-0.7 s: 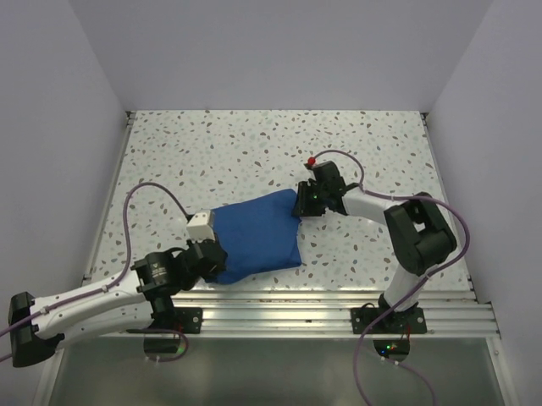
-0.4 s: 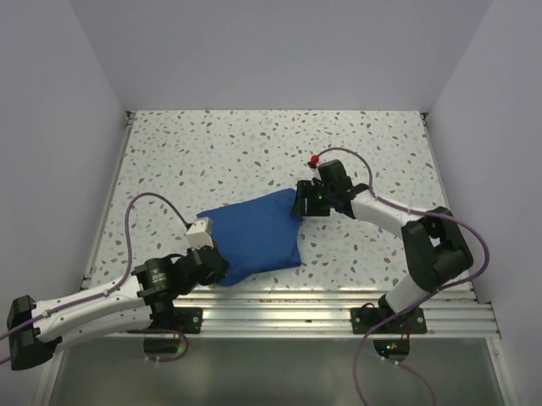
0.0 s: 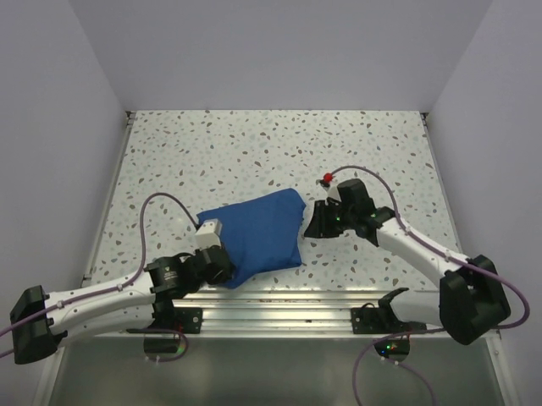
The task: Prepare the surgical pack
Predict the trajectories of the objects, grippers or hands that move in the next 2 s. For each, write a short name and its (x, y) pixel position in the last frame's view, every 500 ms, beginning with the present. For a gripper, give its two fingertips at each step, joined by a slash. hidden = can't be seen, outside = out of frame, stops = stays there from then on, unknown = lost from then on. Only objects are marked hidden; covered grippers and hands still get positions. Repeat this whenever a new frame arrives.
folded blue surgical drape: (253, 236) (253, 236) (253, 236) (248, 216) (249, 185)
robot's left gripper: (233, 266)/(233, 266) (231, 263)/(231, 263) (211, 242)/(213, 242) (210, 244)/(214, 243) (219, 246)/(232, 245)
robot's right gripper: (305, 234)/(309, 234) (292, 287)/(293, 286) (258, 283)/(258, 283) (242, 257)/(242, 257) (262, 229)/(268, 228)

